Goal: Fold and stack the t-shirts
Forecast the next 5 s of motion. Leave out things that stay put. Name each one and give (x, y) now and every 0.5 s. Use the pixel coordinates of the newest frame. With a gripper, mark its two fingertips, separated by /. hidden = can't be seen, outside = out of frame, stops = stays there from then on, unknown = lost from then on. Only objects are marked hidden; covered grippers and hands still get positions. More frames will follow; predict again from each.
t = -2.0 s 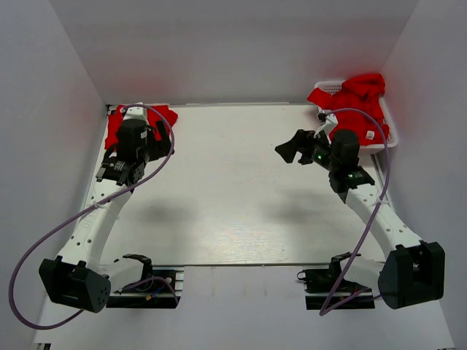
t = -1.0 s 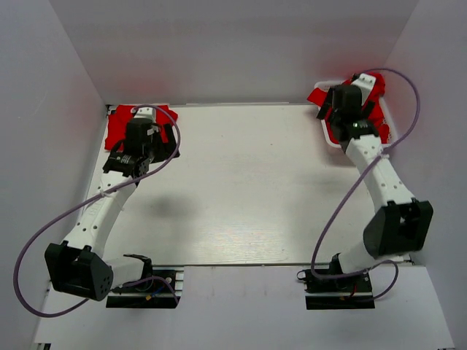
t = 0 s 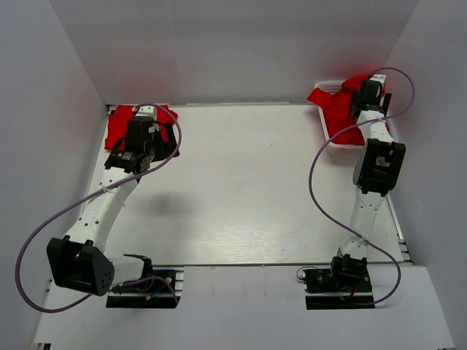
red t-shirt: (355, 108) (355, 108) (355, 108) (357, 104) (366, 91) (379, 60) (287, 85) (231, 140) (236, 170) stops
robot's left gripper: (151, 152)/(175, 147) (152, 155)/(177, 151) (152, 155)/(177, 151) (154, 155)/(178, 151) (156, 154)/(180, 150) (157, 152)/(181, 149) (156, 149)/(180, 146) (146, 146)/(172, 142) (152, 155)/(177, 151) (173, 167)/(195, 164) (195, 185)/(214, 186)
robot's right gripper: (361, 113)/(382, 116) (369, 111)/(382, 113) (376, 108)/(376, 108) (388, 75)/(388, 75) (424, 21)/(424, 21) outside outside (242, 101)/(242, 101) (246, 147)/(264, 142) (268, 147)/(289, 145) (270, 161)/(291, 162)

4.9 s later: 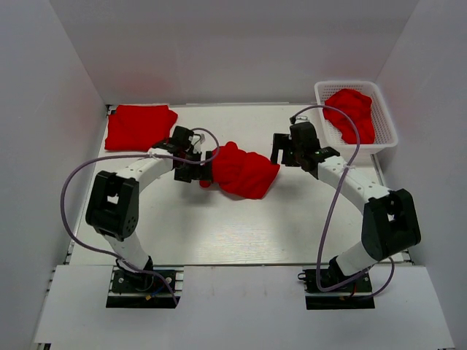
red t-shirt: (239, 171) (239, 171) (238, 171) (237, 152) (246, 132) (267, 101) (267, 119) (246, 149) (238, 157) stops
robot's left gripper: (192, 181)/(212, 182) (203, 183)/(209, 183) (206, 177)/(206, 177) (199, 156)/(199, 156) (181, 98)/(181, 98) (149, 58)/(149, 58) (132, 54)/(132, 54) (184, 101)/(184, 101) (179, 119)/(200, 116) (176, 118)/(198, 115) (168, 216)/(191, 211)
robot's right gripper: (272, 158)/(293, 159) (264, 168)/(284, 170) (264, 170)/(269, 171) (276, 155)/(276, 155) (333, 95)/(333, 95) (410, 47)/(410, 47) (450, 43)/(450, 43) (331, 84)/(331, 84) (296, 98)/(317, 100) (301, 95)/(324, 98) (281, 159)/(302, 162)

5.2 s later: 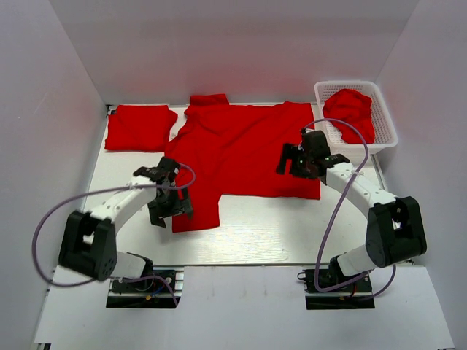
red t-shirt: (239, 155) (239, 155) (239, 155) (239, 155) (239, 155) (239, 155) (240, 159) (243, 168) (245, 174) (244, 164) (245, 158)
robot's left gripper: (166, 226)/(189, 219) (165, 228)/(187, 218) (171, 232)/(183, 227) (182, 225)/(182, 225) (182, 225)/(182, 225) (180, 224)/(180, 224) (181, 225)/(181, 225) (180, 239)/(180, 239) (188, 221)/(188, 221) (195, 169)/(195, 169) (194, 151)/(194, 151)
robot's right gripper: (277, 170)/(298, 174) (277, 170)/(298, 174) (282, 169)/(303, 173) (294, 170)/(316, 177) (304, 186)/(325, 195) (307, 191)/(322, 199) (315, 194)/(315, 194) (322, 215)/(322, 215) (322, 221)/(322, 221) (325, 203)/(325, 203) (331, 187)/(331, 187)

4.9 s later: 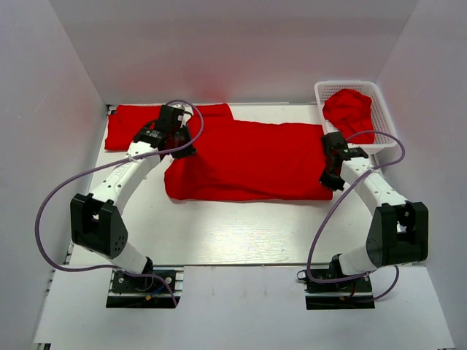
red t-shirt: (245, 158) (245, 155) (245, 154) (245, 153) (245, 153) (245, 153) (244, 154) (241, 185) (240, 189) stops
robot's left gripper: (194, 153)/(194, 153) (194, 139)/(194, 139) (193, 132)/(193, 132) (185, 128)/(201, 123) (179, 130)/(201, 124) (180, 170)/(201, 165) (174, 187)/(194, 179) (162, 236)/(184, 224) (168, 201)/(190, 192) (182, 206)/(197, 200) (185, 209)/(194, 206)
robot's right gripper: (330, 189)/(330, 189) (330, 181)/(330, 181) (328, 175)/(328, 175) (318, 164)/(331, 169) (311, 166)/(333, 174) (298, 169)/(318, 176) (297, 176)/(317, 184) (299, 202)/(320, 211) (297, 193)/(317, 200) stops

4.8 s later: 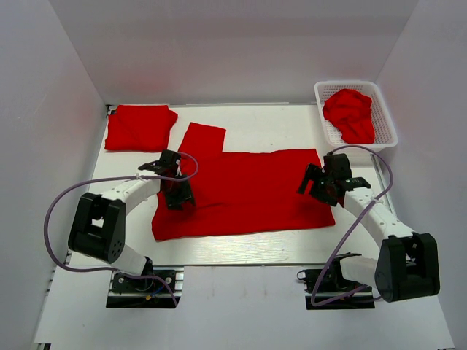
robot's left gripper: (183, 209)/(195, 205) (187, 211)/(194, 208) (192, 206)/(192, 206) (197, 190)/(197, 190) (202, 181)/(202, 181) (212, 178)/(212, 178) (215, 175)/(215, 175) (206, 169)/(226, 169) (209, 125)/(229, 124) (199, 129)/(218, 128) (202, 122)/(221, 123)
robot's right gripper: (299, 191)/(319, 199) (300, 191)/(321, 199) (300, 190)/(320, 199) (300, 190)/(320, 199) (302, 186)/(323, 194) (302, 185)/(324, 193) (303, 184)/(324, 191) (302, 180)/(324, 188) (301, 160)/(323, 168) (303, 145)/(324, 153) (300, 146)/(321, 153)

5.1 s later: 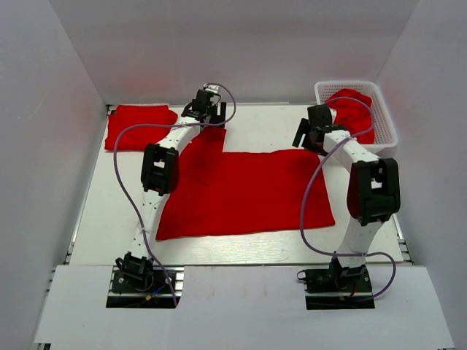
red t-shirt: (240, 190) (240, 190) (240, 190) (240, 190) (240, 190) (240, 190) (241, 191) (241, 193) (242, 196) (243, 198) (244, 200)
robot's left gripper: (203, 121)/(222, 124) (213, 127)/(228, 133) (217, 129)/(218, 129) (217, 128)/(217, 128) (218, 128)/(218, 128) (219, 128)/(219, 128) (215, 134)/(215, 134) (204, 138)/(204, 138) (197, 153)/(197, 153) (189, 166)/(189, 166) (188, 164)/(188, 164)
robot's right gripper: (299, 146)/(320, 153) (295, 141)/(316, 147) (296, 141)/(316, 147) (297, 139)/(315, 147) (298, 142)/(315, 150) (299, 147)/(310, 152) (305, 151)/(305, 151) (309, 154)/(309, 154) (310, 157)/(310, 157) (312, 154)/(312, 154) (313, 159)/(313, 159)

